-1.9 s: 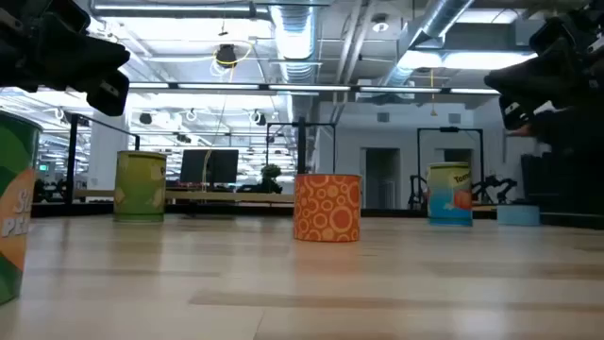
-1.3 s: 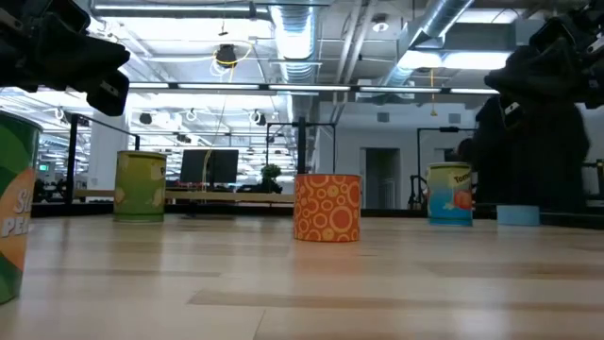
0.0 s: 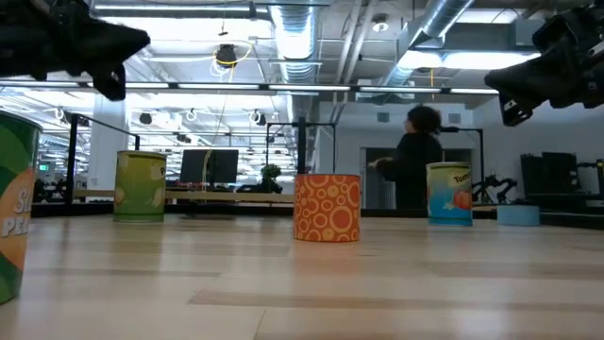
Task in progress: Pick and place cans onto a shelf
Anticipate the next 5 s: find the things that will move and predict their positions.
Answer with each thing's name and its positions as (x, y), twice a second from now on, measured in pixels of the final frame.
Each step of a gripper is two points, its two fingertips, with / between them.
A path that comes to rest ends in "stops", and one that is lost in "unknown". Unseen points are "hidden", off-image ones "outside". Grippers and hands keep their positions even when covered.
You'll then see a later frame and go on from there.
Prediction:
green pears can: (141, 186) (141, 186) (141, 186) (141, 186) (141, 186) (141, 186) (144, 186) (154, 187) (170, 151) (164, 153) (154, 166)
robot's left gripper: (148, 36)/(146, 34) outside (170, 65)/(170, 65) (167, 101)/(167, 101) (168, 111)/(166, 111) (138, 131)/(126, 131) (131, 157)/(119, 161) (147, 163)/(144, 165) (168, 113)/(168, 113) (171, 130)/(171, 130) (159, 147)/(159, 147)
robot's right gripper: (492, 74)/(486, 79) (493, 47)/(487, 51) (478, 68)/(475, 68) (477, 51)/(475, 51) (477, 59)/(474, 60) (474, 67)/(472, 67) (475, 67)/(472, 67) (474, 69)/(472, 70) (474, 78)/(471, 78) stops

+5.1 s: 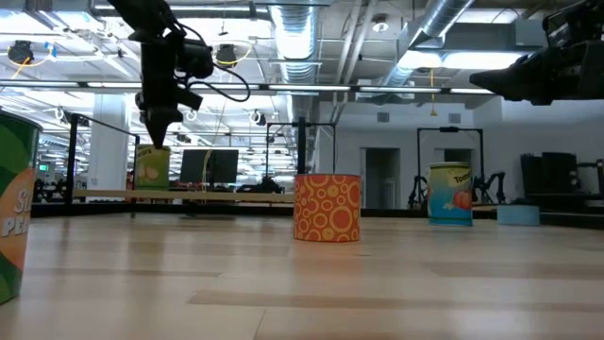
orange green beans can: hidden hidden hidden hidden hidden hidden hidden hidden (79, 155) (144, 136) (131, 142)
robot's left gripper: (157, 151)/(157, 151) (150, 152)/(150, 152) (151, 148)/(153, 151) (151, 120)/(156, 121) (89, 42)/(90, 24) outside outside outside (104, 101)/(104, 101) (147, 104)/(147, 104) (132, 117)/(132, 117)

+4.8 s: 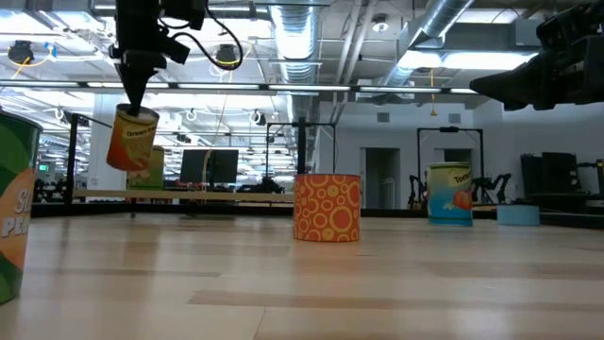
orange green beans can: (132, 138) (129, 148) (128, 155) (126, 158) (123, 159) (106, 171) (63, 186) (44, 194) stops
robot's left gripper: (136, 107)/(136, 107) (130, 122)/(130, 122) (131, 126)/(131, 126) (129, 128)/(129, 128) (126, 128)/(127, 130) (123, 131)/(124, 133) (121, 132)/(122, 133) (99, 105)/(100, 102) (90, 55)/(88, 52) outside outside

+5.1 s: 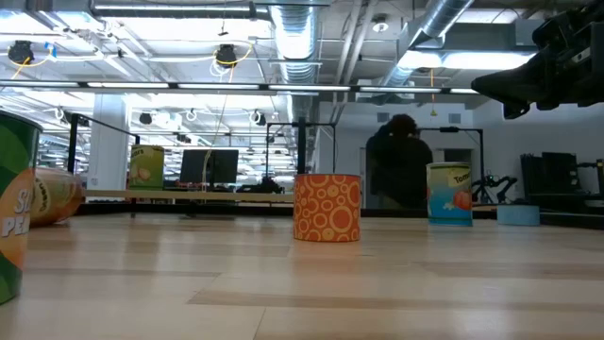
orange green beans can: (44, 196) (40, 196) (48, 196) (42, 196) (44, 196) (52, 196) (66, 196) (73, 185) (111, 151) (136, 134) (144, 146)
robot's left gripper: outside outside outside outside outside (19, 152)/outside (26, 171)/(24, 173) (44, 143)/(44, 143) (100, 102)/(100, 102) (129, 98)/(129, 98) (140, 115)/(140, 115)
robot's right gripper: (476, 86)/(473, 89) (472, 113)/(469, 115) (470, 120)/(466, 122) (469, 119)/(466, 121) (471, 123)/(467, 125) stops

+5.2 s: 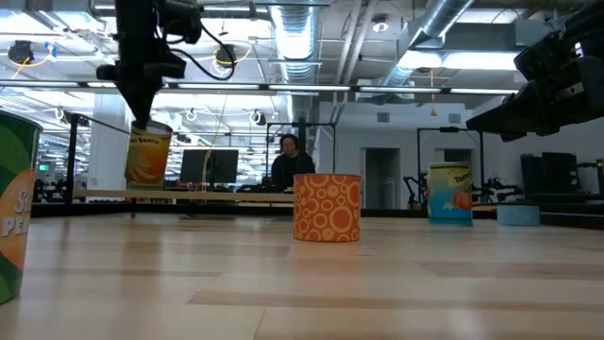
orange green beans can: (148, 152) (162, 161) (163, 162) (164, 162) (169, 163) (170, 164) (170, 164) (171, 164) (171, 164) (164, 164) (137, 162)
robot's left gripper: (144, 123)/(144, 123) (155, 135)/(155, 135) (158, 135)/(158, 135) (159, 135)/(159, 135) (157, 143)/(162, 144) (182, 122)/(188, 120) (176, 136)/(176, 136) (162, 137)/(162, 137) (170, 137)/(170, 137) (162, 144)/(162, 144) (135, 142)/(135, 142)
robot's right gripper: (471, 124)/(468, 126) (471, 125)/(468, 127) (474, 125)/(470, 127) (477, 125)/(473, 128) (477, 125)/(473, 128) (477, 125)/(473, 128) (478, 125)/(474, 128) (479, 126)/(475, 128) stops

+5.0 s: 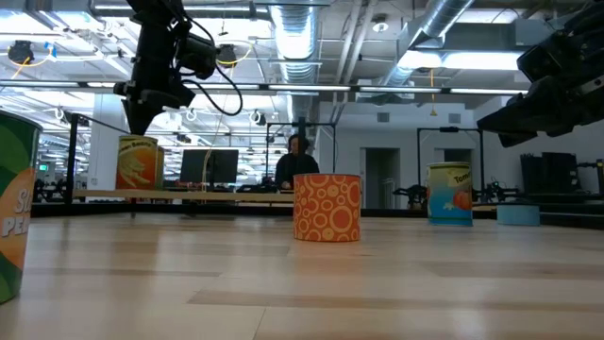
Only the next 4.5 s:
blue and yellow tomato can: (449, 194) (449, 194) (449, 194) (449, 194) (449, 194) (449, 194) (447, 193) (441, 193) (426, 192) (382, 191)
robot's left gripper: (135, 142)/(135, 142) (129, 139)/(129, 139) (128, 135)/(128, 135) (200, 81)/(200, 81) (246, 49)/(246, 49) (252, 79)/(252, 79) (213, 91)/(213, 91) stops
robot's right gripper: (483, 126)/(478, 128) (484, 125)/(479, 128) (484, 125)/(479, 128) (482, 117)/(477, 120) (456, 52)/(454, 54) (472, 125)/(472, 125) (448, 174)/(448, 174) (449, 153)/(449, 153) (421, 173)/(421, 173) (432, 160)/(432, 160)

